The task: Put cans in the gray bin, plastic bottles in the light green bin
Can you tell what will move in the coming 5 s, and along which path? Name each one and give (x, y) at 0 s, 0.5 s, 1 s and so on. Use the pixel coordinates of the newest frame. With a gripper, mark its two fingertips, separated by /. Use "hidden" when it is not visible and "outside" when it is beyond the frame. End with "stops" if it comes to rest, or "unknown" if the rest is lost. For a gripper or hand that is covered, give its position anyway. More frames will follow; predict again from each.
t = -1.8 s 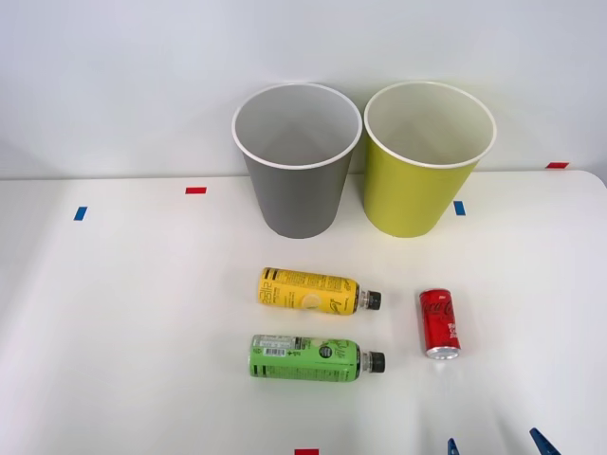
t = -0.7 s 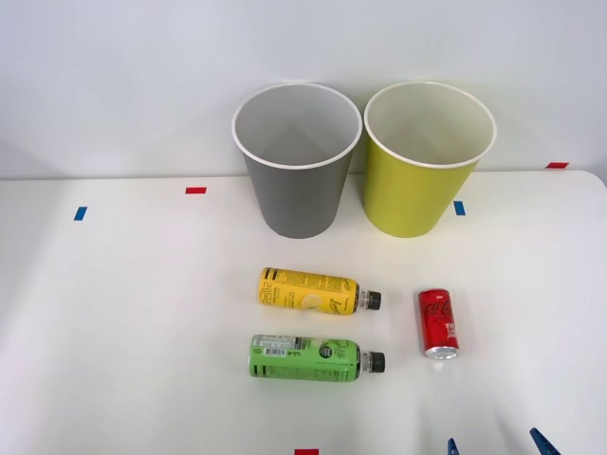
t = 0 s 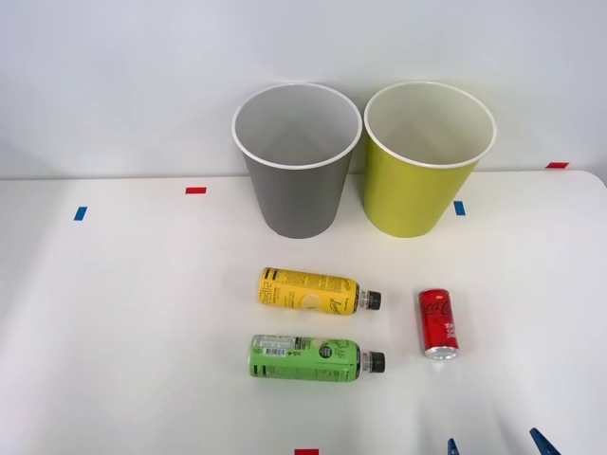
robot's right gripper: (455, 444)/(531, 435) (455, 444)/(531, 435) (453, 444)/(529, 435) (461, 406)/(533, 399) (465, 394)/(528, 388) (456, 371)/(517, 362) (431, 334)/(491, 332) (429, 326)/(489, 324) (422, 318)/(482, 318) (410, 310)/(468, 315) (405, 309)/(463, 313)

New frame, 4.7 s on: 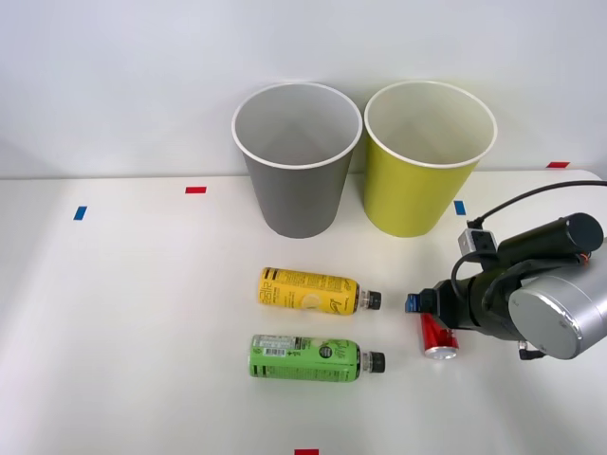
red Coca-Cola can: (438, 323) (440, 323) (439, 323) (437, 323) (433, 319) (424, 302) (415, 286) (396, 255) (370, 206) (344, 123) (308, 93)
robot's right gripper: (410, 309)/(468, 313) (403, 308)/(459, 313) (406, 310)/(463, 315) (401, 311)/(458, 316) (419, 312)/(433, 313) (417, 305)/(418, 305) (397, 275)/(398, 275) (382, 243)/(383, 243) (353, 191)/(353, 191) (327, 99)/(328, 98) (292, 61)/(293, 61)

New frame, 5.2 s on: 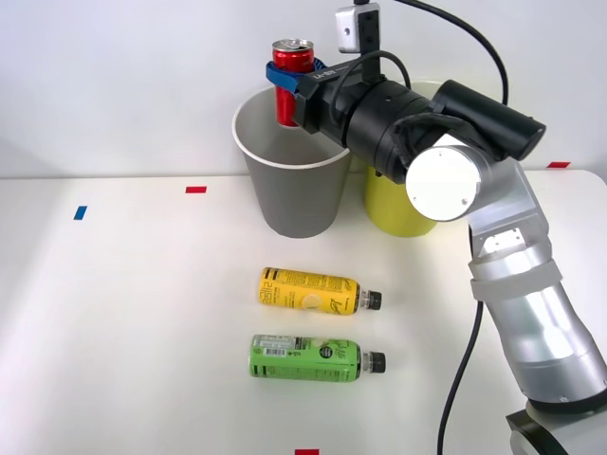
red Coca-Cola can: (293, 82) (291, 116) (289, 150) (287, 173) hidden hidden hidden hidden hidden hidden hidden
robot's right gripper: (280, 61)/(281, 60) (271, 57)/(272, 57) (263, 57)/(279, 52) (243, 68)/(301, 44) (273, 89)/(330, 51) (335, 152)/(393, 114) (423, 217)/(488, 192) (496, 256)/(560, 263) (505, 287)/(575, 302) (498, 288)/(564, 298) (499, 359)/(570, 360)

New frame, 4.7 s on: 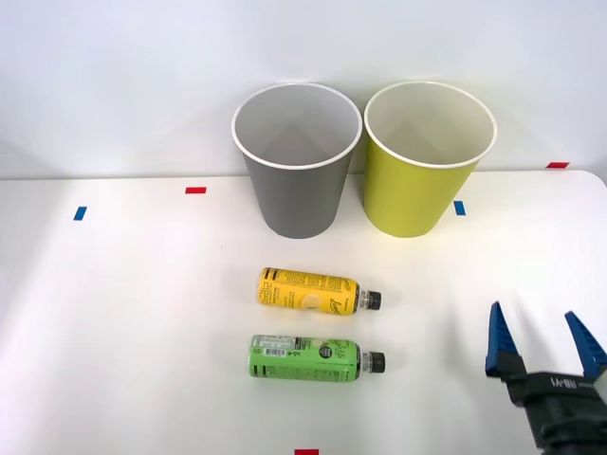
robot's right gripper: (500, 311)/(567, 320) (504, 379)/(581, 378) (464, 446)/(545, 439) (454, 448)/(536, 439) stops

